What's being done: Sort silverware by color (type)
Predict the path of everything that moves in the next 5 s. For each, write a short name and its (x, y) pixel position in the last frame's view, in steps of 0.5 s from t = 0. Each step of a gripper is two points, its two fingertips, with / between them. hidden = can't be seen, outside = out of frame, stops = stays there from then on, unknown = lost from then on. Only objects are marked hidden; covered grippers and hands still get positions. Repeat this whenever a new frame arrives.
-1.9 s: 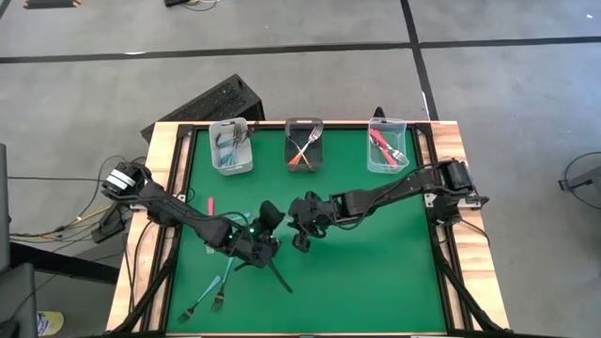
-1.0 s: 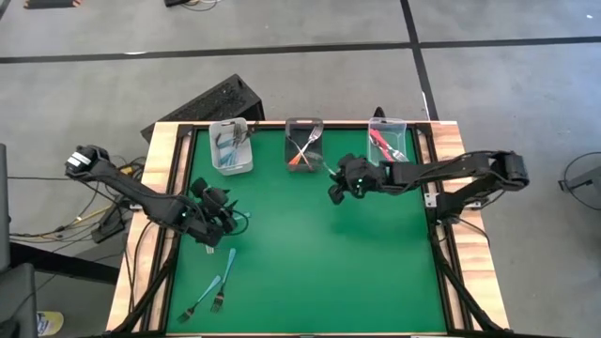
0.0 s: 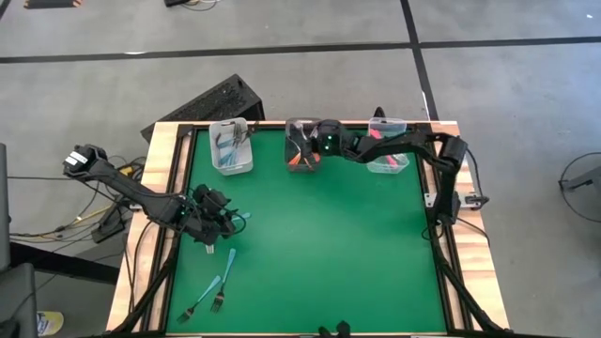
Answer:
blue-handled fork: (228, 223) (228, 223) (228, 221) (228, 219) (259, 217) (267, 245) (274, 253) (278, 249) (280, 229) (280, 209) (279, 211)
pink-handled fork: (210, 225) (210, 225) (210, 225) (210, 225) (235, 206) (242, 200) stops
robot's left gripper: (230, 200)/(237, 208) (230, 207)/(236, 215) (223, 213)/(228, 222) (224, 221)/(224, 221) (253, 217)/(253, 217) (264, 241)/(264, 241) (271, 250)/(271, 250) (276, 245)/(276, 246) (280, 230)/(280, 231) (266, 212)/(268, 221) (271, 207)/(272, 218)
robot's right gripper: (302, 143)/(304, 142) (297, 146)/(305, 142) (302, 178)/(308, 168) (306, 190)/(312, 178) (307, 212)/(312, 202) (295, 236)/(297, 227) (281, 257)/(282, 248) (284, 258)/(285, 252) (281, 243)/(282, 243) (284, 218)/(284, 217) (281, 221)/(281, 221)

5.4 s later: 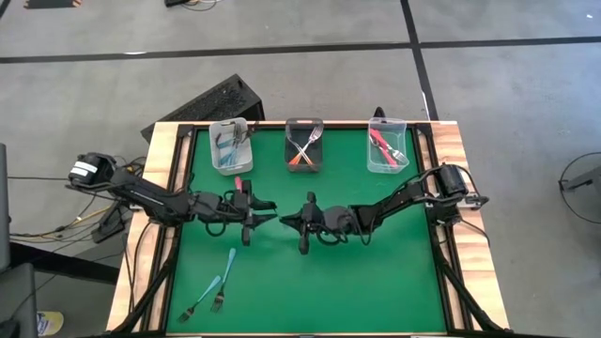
blue-handled fork: (277, 213) (269, 189) (233, 134) (229, 141) (227, 147) stops
pink-handled fork: (242, 200) (242, 200) (242, 200) (242, 200) (242, 200) (242, 200) (243, 200) (251, 196) (272, 188) (291, 189) (300, 193)
robot's left gripper: (277, 209)/(277, 216) (273, 190)/(273, 190) (236, 135)/(236, 135) (234, 143)/(236, 144) (246, 156)/(247, 164) (245, 195)/(241, 201) (244, 197)/(239, 202) (242, 201)/(241, 202) (269, 191)/(269, 192) (294, 184)/(295, 187) (299, 194)/(300, 197)
robot's right gripper: (280, 220)/(281, 220) (280, 220)/(282, 214) (283, 222)/(286, 214) (284, 224)/(287, 216) (286, 227)/(289, 219) (285, 229)/(288, 221) (287, 231)/(289, 223) (287, 232)/(290, 223) (298, 217)/(303, 208) (303, 200)/(309, 193) (296, 198)/(301, 190)

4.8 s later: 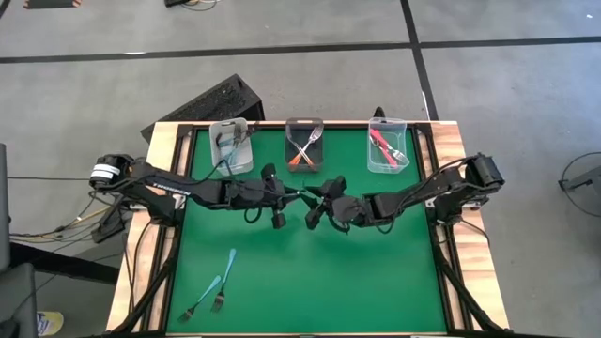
pink-handled fork: (300, 192) (300, 195) (342, 167) (374, 148) (381, 148) stops
blue-handled fork: (224, 280) (224, 280) (224, 280) (224, 280) (224, 280) (224, 280) (224, 280) (224, 277) (225, 236) (227, 172) (234, 135)
blue-handled fork: (200, 299) (200, 299) (200, 299) (200, 299) (200, 299) (200, 299) (200, 299) (195, 291) (189, 284) (186, 282) (183, 280)
robot's left gripper: (299, 192)/(300, 195) (300, 196)/(300, 198) (295, 200)/(296, 205) (289, 205)/(290, 210) (271, 217)/(271, 222) (248, 233)/(250, 237) (226, 268)/(228, 272) (225, 270)/(227, 274) (241, 240)/(241, 240) (230, 144)/(230, 144) (225, 129)/(228, 130)
robot's right gripper: (300, 194)/(307, 187) (297, 196)/(300, 192) (321, 175)/(321, 175) (380, 132)/(381, 132) (383, 142)/(389, 139) (368, 144)/(381, 137) (339, 173)/(348, 162) (338, 179)/(347, 168) (337, 181)/(346, 170) (333, 185)/(341, 173) (328, 192)/(336, 180)

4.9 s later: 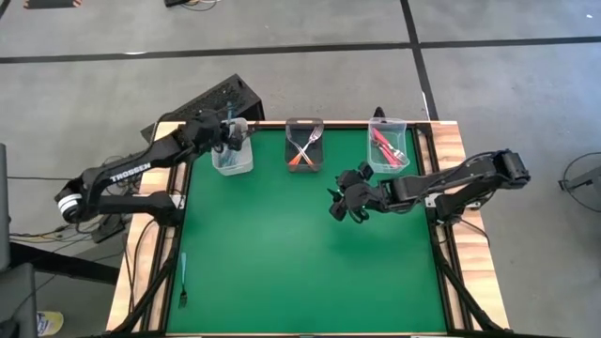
blue-handled fork: (229, 125) (236, 138) (239, 141) stops
blue-handled fork: (183, 280) (183, 280) (183, 280) hidden hidden hidden hidden (216, 272) (216, 270) (224, 246) (218, 162)
robot's left gripper: (227, 124)/(229, 124) (234, 145)/(239, 149) (224, 218)/(227, 221) (195, 274)/(199, 277) (182, 281)/(187, 284) (181, 283)/(184, 286) (183, 284)/(183, 285) (210, 279)/(210, 280) (212, 268)/(216, 274) (216, 262)/(216, 262) (211, 156)/(211, 156)
robot's right gripper: (327, 190)/(336, 178) (329, 194)/(337, 182) (329, 195)/(337, 183) (329, 200)/(336, 187) (329, 200)/(336, 187) (329, 202)/(336, 189) (330, 207)/(337, 194) stops

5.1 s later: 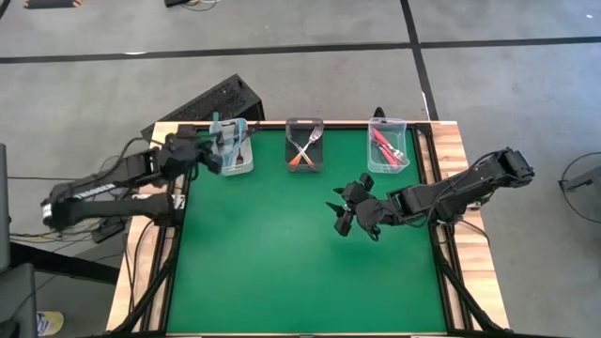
blue-handled fork: (214, 136) (230, 132) (234, 140) stops
robot's left gripper: (212, 144)/(212, 144) (227, 138)/(228, 138) (239, 143)/(245, 147) (248, 178)/(250, 184) (231, 178)/(231, 179) (220, 178)/(220, 178) (221, 184)/(221, 184) (232, 194)/(232, 194) (232, 201)/(232, 202) (235, 204)/(235, 205) (237, 207)/(237, 207)
robot's right gripper: (327, 204)/(334, 191) (326, 205)/(334, 192) (331, 207)/(338, 194) (365, 206)/(370, 193) (359, 193)/(360, 186) (372, 194)/(372, 188) (370, 188)/(371, 182) (369, 189)/(370, 183) (373, 196)/(373, 190) (373, 199)/(373, 193) (371, 203)/(371, 197)

